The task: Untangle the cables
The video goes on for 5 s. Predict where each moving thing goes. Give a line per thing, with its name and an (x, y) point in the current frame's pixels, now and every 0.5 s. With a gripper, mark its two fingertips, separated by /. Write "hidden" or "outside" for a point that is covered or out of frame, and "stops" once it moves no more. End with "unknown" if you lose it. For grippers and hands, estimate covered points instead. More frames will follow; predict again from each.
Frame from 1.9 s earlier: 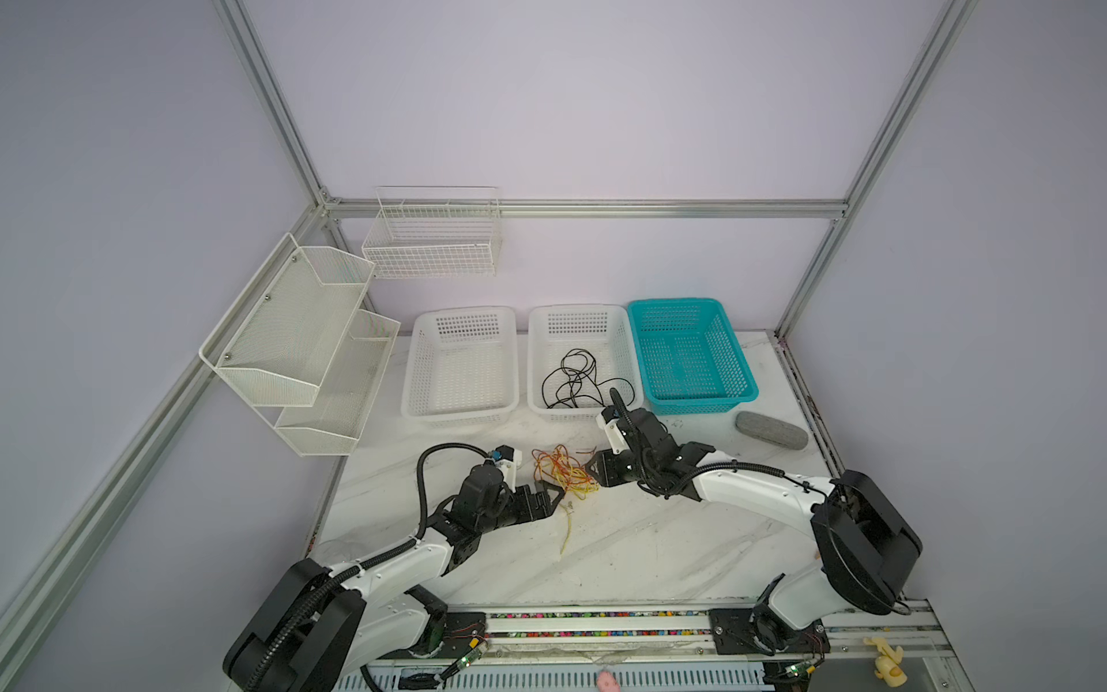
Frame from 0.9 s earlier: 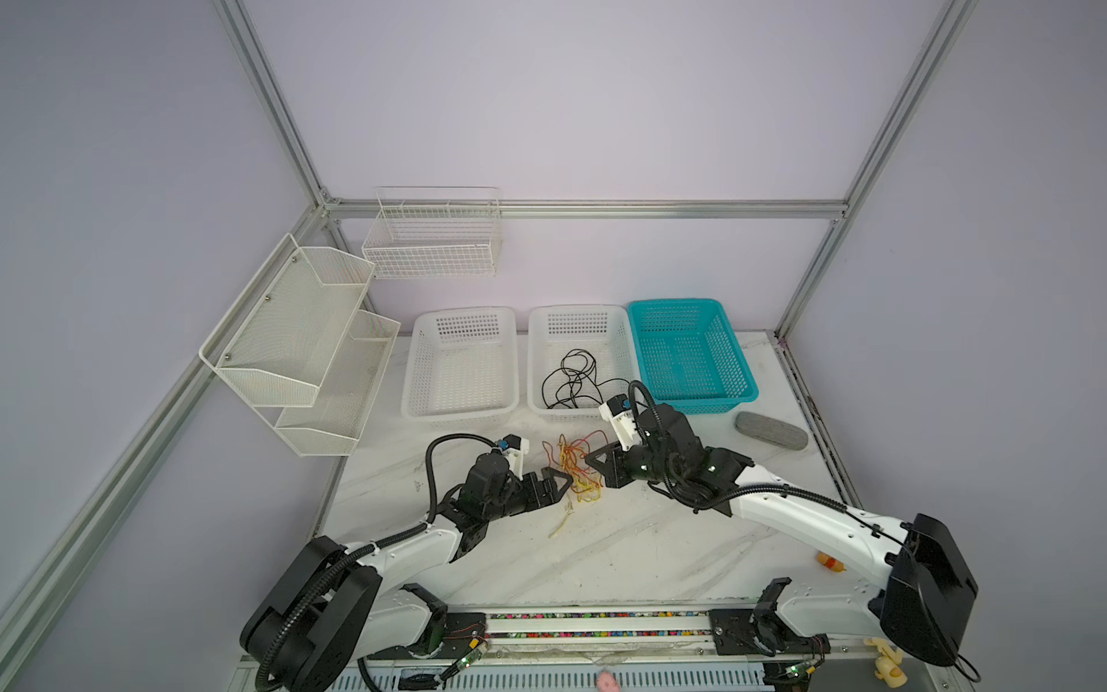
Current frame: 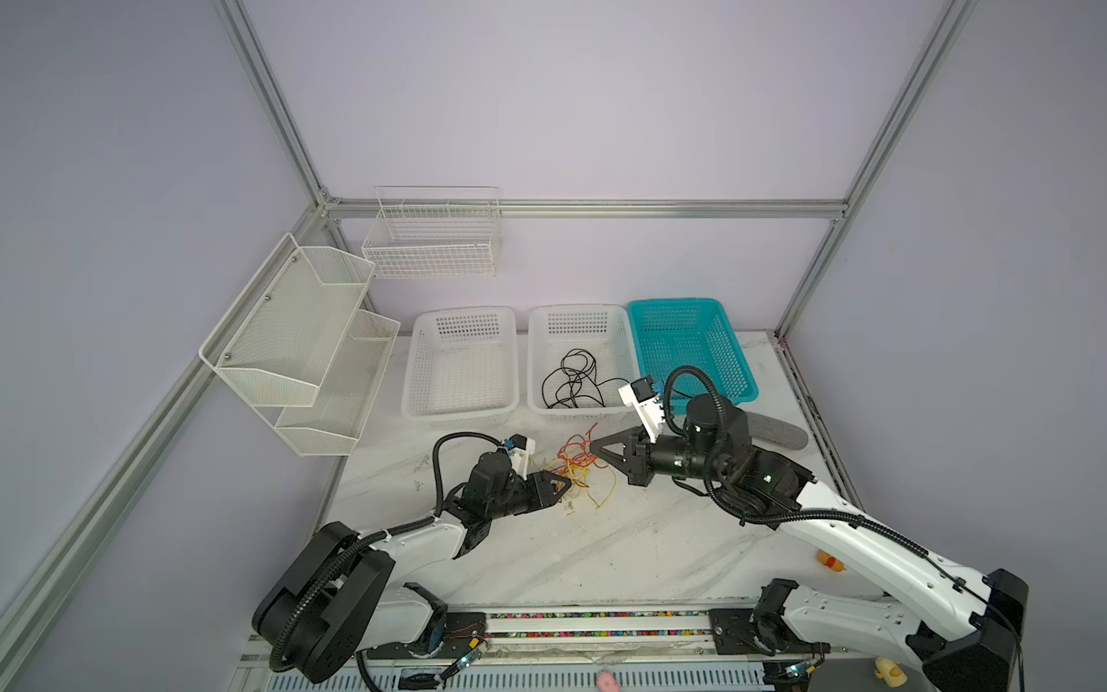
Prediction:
red cable: (579, 446) (581, 438) (638, 391) (695, 344) (706, 340) (674, 348) (684, 351) (688, 347) (692, 344) (688, 348) (682, 356)
robot's right gripper: (591, 448)/(592, 447) (604, 433)/(605, 432) (647, 398)/(648, 398) (715, 356)/(716, 356) (716, 353)/(718, 352) (684, 360)/(686, 360) (701, 339)/(703, 339) (702, 331)/(704, 332) (701, 322)/(702, 323) (690, 324)/(691, 324) (681, 336)/(681, 337)

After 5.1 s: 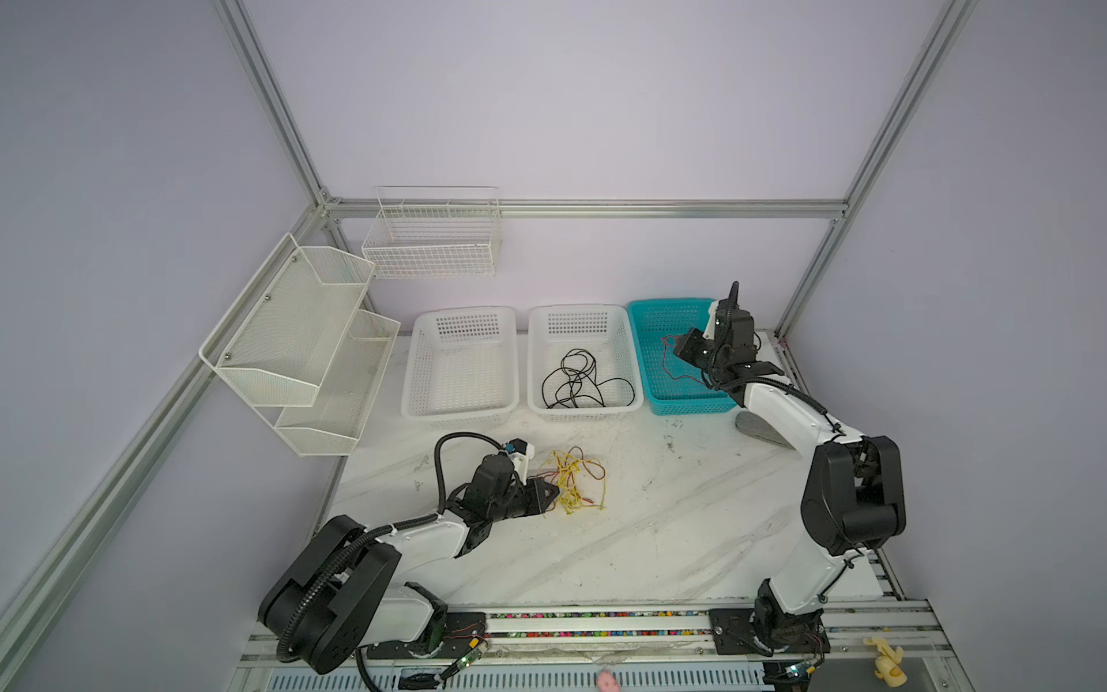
red cable: (583, 474) (583, 474) (583, 474) (583, 473) (583, 471) (583, 471) (583, 471) (587, 470) (599, 466) (628, 434) (654, 401)
yellow cable: (581, 483) (581, 483) (581, 483) (580, 480) (578, 479) (578, 479) (578, 479) (582, 476) (594, 474) (609, 474) (621, 453)
robot's right gripper: (679, 338)/(680, 339) (678, 344)/(684, 347) (684, 335)/(696, 343) (630, 407)/(644, 409) (606, 474)/(617, 473) (599, 469)/(608, 469) (599, 469)/(599, 469) (609, 465)/(610, 465) (628, 464)/(630, 464) (656, 428)/(657, 427) (678, 406)/(679, 405)

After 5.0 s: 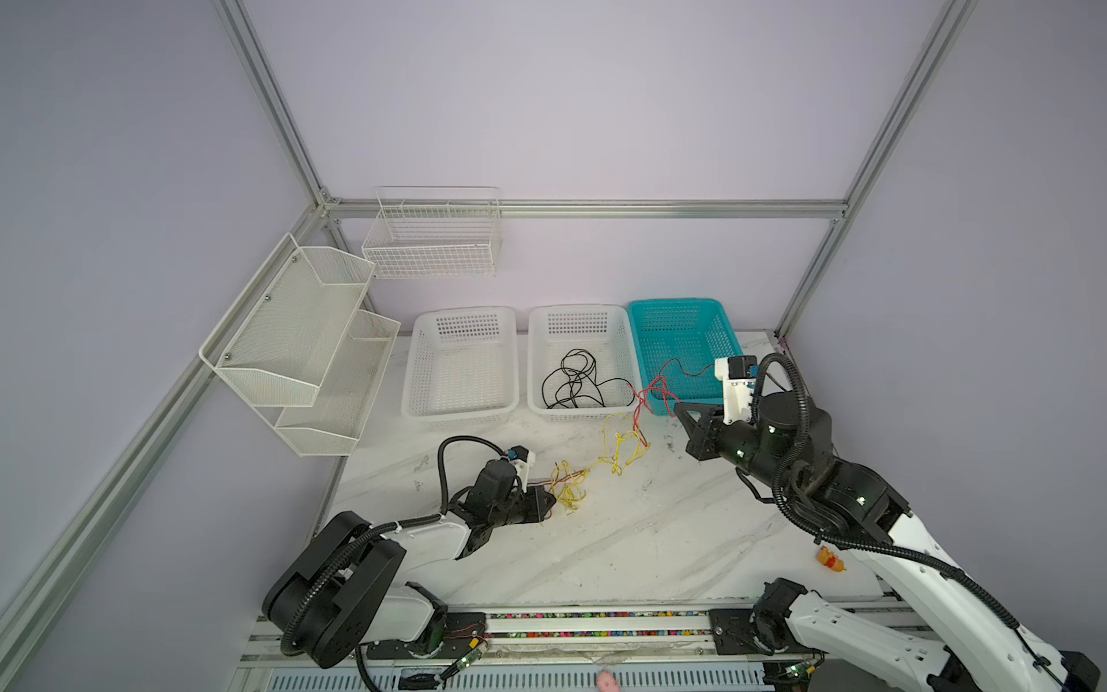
red cable: (654, 401) (671, 387) (675, 387) (672, 390) (671, 388) (702, 362) (695, 363) (690, 367) (686, 369) (681, 373) (678, 377)
yellow cable: (621, 453) (618, 491) (637, 511) stops
robot's right gripper: (678, 406)/(679, 405) (698, 391)/(699, 391) (705, 388)/(705, 388) (701, 391)/(702, 391) (692, 387)/(694, 387) (721, 359)/(722, 359) (713, 362)/(714, 363) (708, 363)/(709, 364) (708, 363)/(708, 364) (703, 370)/(704, 371) (699, 373)/(700, 374)

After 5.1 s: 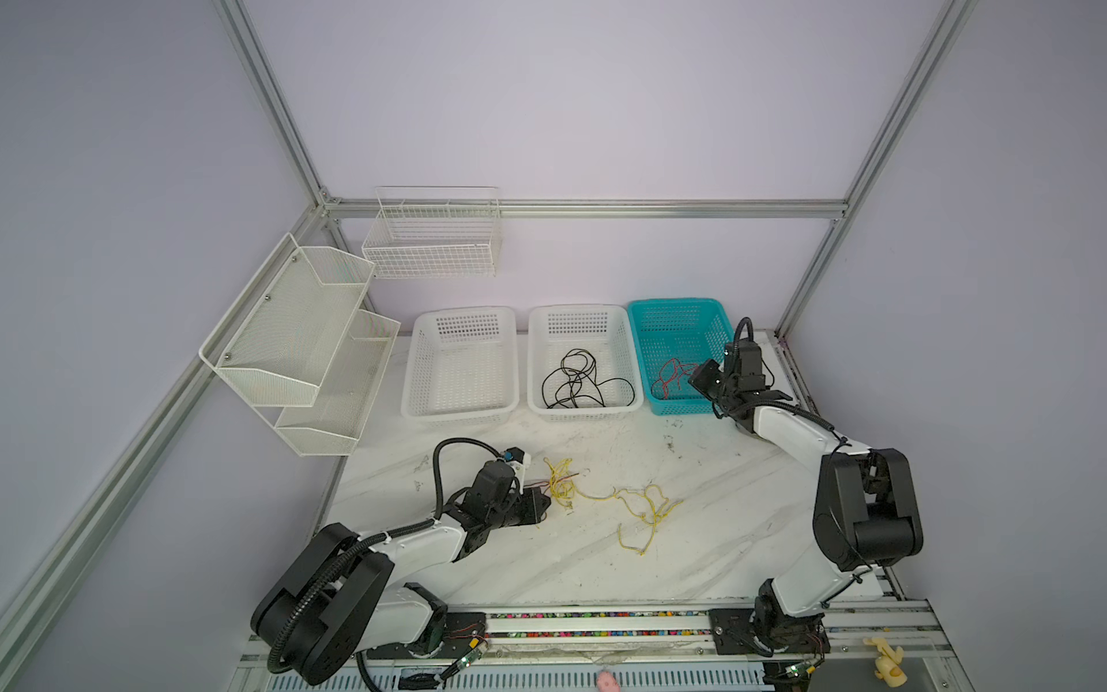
robot's right gripper: (698, 373)/(700, 374) (691, 370)/(699, 376) (632, 404)/(642, 407) (592, 441)/(602, 438) (581, 455)/(591, 450) (583, 469)/(592, 462) (576, 464)/(584, 457) (576, 464)/(581, 460) (576, 458)/(583, 453) (569, 460)/(577, 454) (570, 450)/(577, 444)

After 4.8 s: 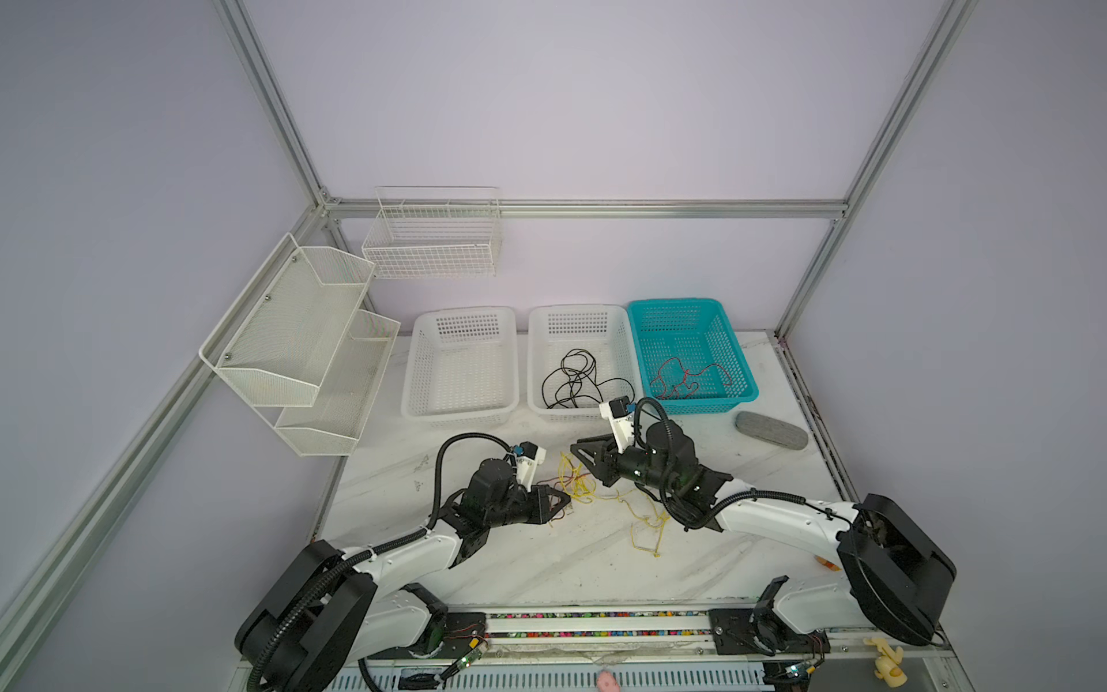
red cable: (559, 491) (559, 491) (559, 493) (559, 493) (559, 493) (559, 493) (561, 491) (564, 488) (569, 485) (586, 475) (582, 477)
yellow cable: (578, 486) (579, 488) (577, 490) (576, 491) (578, 491) (579, 491) (584, 487) (597, 489) (603, 538) stops
yellow cable: (574, 472) (574, 474) (573, 478) (573, 479) (575, 478) (576, 476) (579, 472) (595, 461) (615, 453) (629, 434) (621, 432)
robot's right gripper: (571, 449)/(578, 444) (577, 455)/(586, 448) (579, 466)/(589, 458) (574, 469)/(583, 461) (583, 465)/(593, 456) (579, 476)/(589, 469) (576, 459)/(579, 457) (606, 444)/(608, 443) (636, 428)/(638, 427) (651, 403)/(653, 402) (656, 397)/(657, 396)

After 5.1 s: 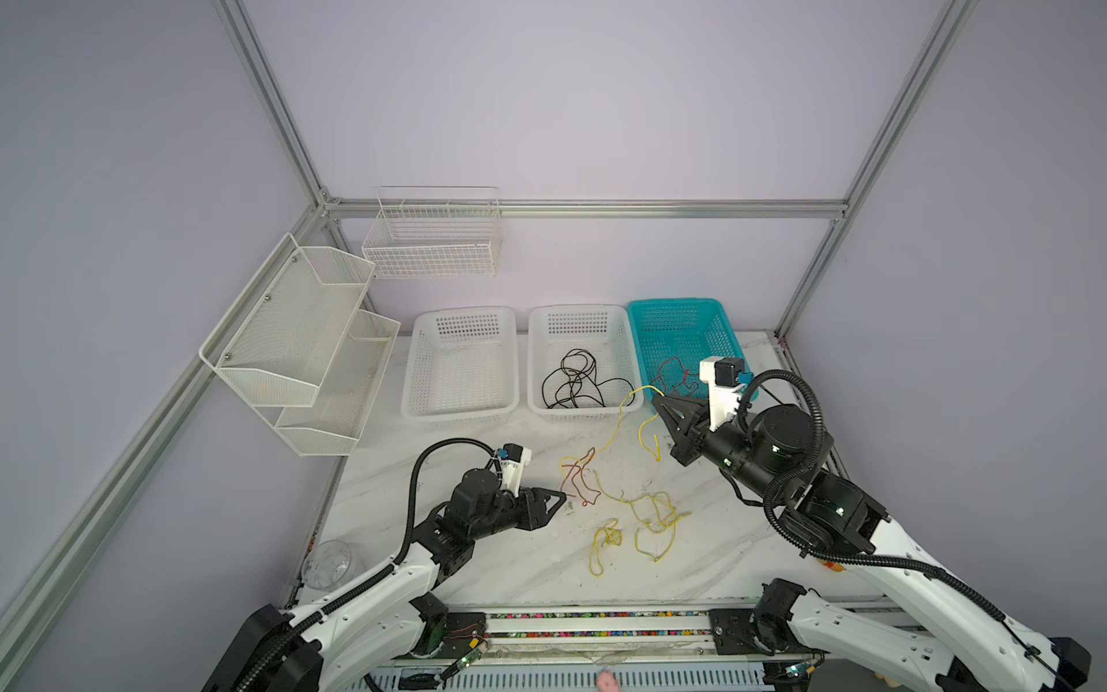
red cable: (581, 477) (584, 485) (579, 492) (578, 478) (570, 480) (558, 487) (567, 490) (559, 489) (559, 489) (555, 494) (538, 500)
yellow cable: (619, 432) (611, 436) (606, 439) (609, 431) (605, 430) (598, 438) (606, 429) (613, 426) (617, 437) (615, 439) (597, 415)
robot's left gripper: (550, 495)/(565, 497) (561, 487)/(577, 490) (566, 485)/(581, 489) (552, 482)/(571, 486) (549, 480)/(568, 487) (557, 480)/(565, 483) (560, 481)/(561, 482) (549, 484)/(550, 484) (553, 486)/(554, 487) (547, 490)/(548, 490) (528, 494)/(529, 494)
robot's right gripper: (654, 398)/(655, 398) (639, 408)/(640, 408) (638, 406)/(639, 405) (652, 395)/(653, 394) (647, 395)/(648, 394) (625, 411)/(626, 410) (647, 394)/(648, 393) (674, 394)/(675, 394) (651, 408)/(652, 408) (656, 415)/(657, 415) (618, 364)/(620, 364)

